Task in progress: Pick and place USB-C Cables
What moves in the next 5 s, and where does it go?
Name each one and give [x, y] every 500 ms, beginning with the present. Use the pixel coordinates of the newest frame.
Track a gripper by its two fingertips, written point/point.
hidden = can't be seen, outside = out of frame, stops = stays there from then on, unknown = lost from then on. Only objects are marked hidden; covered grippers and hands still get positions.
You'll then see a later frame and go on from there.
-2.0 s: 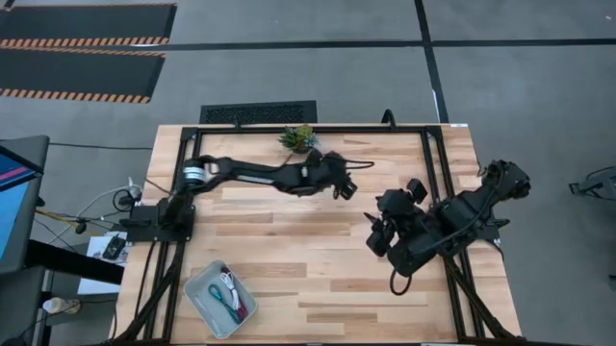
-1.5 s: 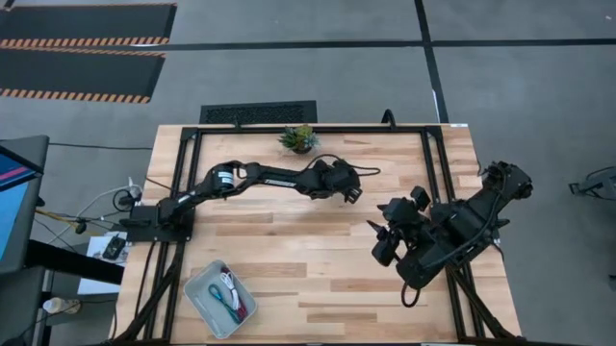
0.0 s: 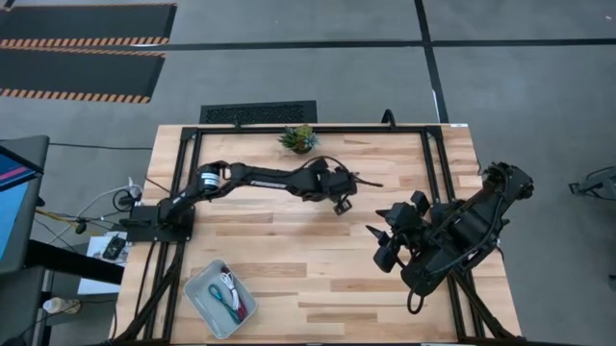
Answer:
black coiled USB-C cable: hidden [316, 183] [254, 215] [240, 219] [225, 223] [204, 208] [199, 213] [204, 218] [207, 209] [209, 200] [216, 199]
robot's left gripper: [338, 183]/[339, 185] [306, 185]/[307, 186] [246, 218]/[247, 220] [228, 237]/[228, 239] [224, 238]/[224, 240] [196, 214]/[195, 216] [191, 224]/[190, 227] [218, 213]/[217, 215] [211, 208]/[210, 209] [209, 206]/[209, 208] [221, 208]/[220, 210]
robot's right gripper: [365, 225]/[375, 210] [367, 229]/[377, 214] [361, 230]/[371, 216] [293, 246]/[301, 230] [233, 246]/[237, 230] [226, 247]/[228, 229] [229, 246]/[230, 228] [230, 251]/[231, 232] [225, 223]/[229, 206] [222, 207]/[225, 189] [221, 209]/[224, 190]

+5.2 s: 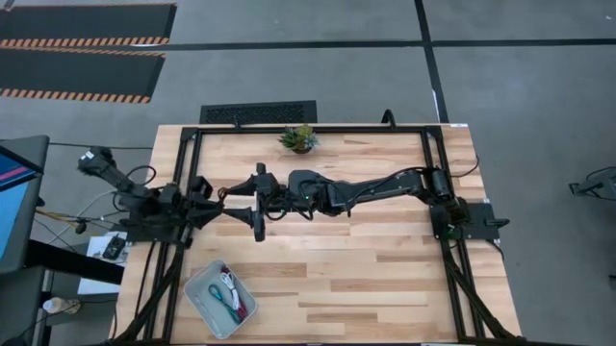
black coiled USB-C cable: [220, 200] [231, 202] [233, 200] [245, 180] [240, 258] [220, 284] [219, 291] stops
robot's left gripper: [223, 208]/[222, 210] [232, 207]/[232, 209] [233, 207]/[232, 209] [237, 197]/[235, 210] [226, 184]/[224, 195] [229, 190]/[227, 199] [229, 190]/[227, 198] [230, 191]/[228, 199] [230, 190]/[228, 199] [230, 190]/[228, 198] [225, 194]/[221, 204]
robot's right gripper: [221, 210]/[224, 191] [222, 210]/[224, 193] [223, 201]/[224, 200] [240, 178]/[240, 177] [235, 252]/[235, 251] [214, 288]/[214, 287] [214, 295]/[214, 294] [219, 301]/[219, 300] [227, 300]/[227, 292] [224, 292]/[223, 275] [259, 254]/[252, 230]

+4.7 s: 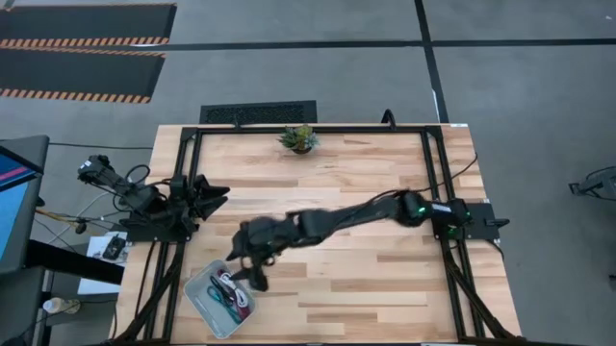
robot's left gripper: [230, 190]/[228, 198] [221, 200]/[215, 211] [199, 186]/[193, 195] [214, 204]/[211, 210] [225, 216]/[224, 219] [233, 231]/[232, 232] [234, 225]/[234, 225] stops
robot's right gripper: [228, 283]/[227, 264] [298, 214]/[291, 189] [348, 184]/[347, 159] [376, 194]/[374, 175] [411, 175]/[408, 158] [387, 196]/[387, 180] [377, 204]/[381, 189] stops

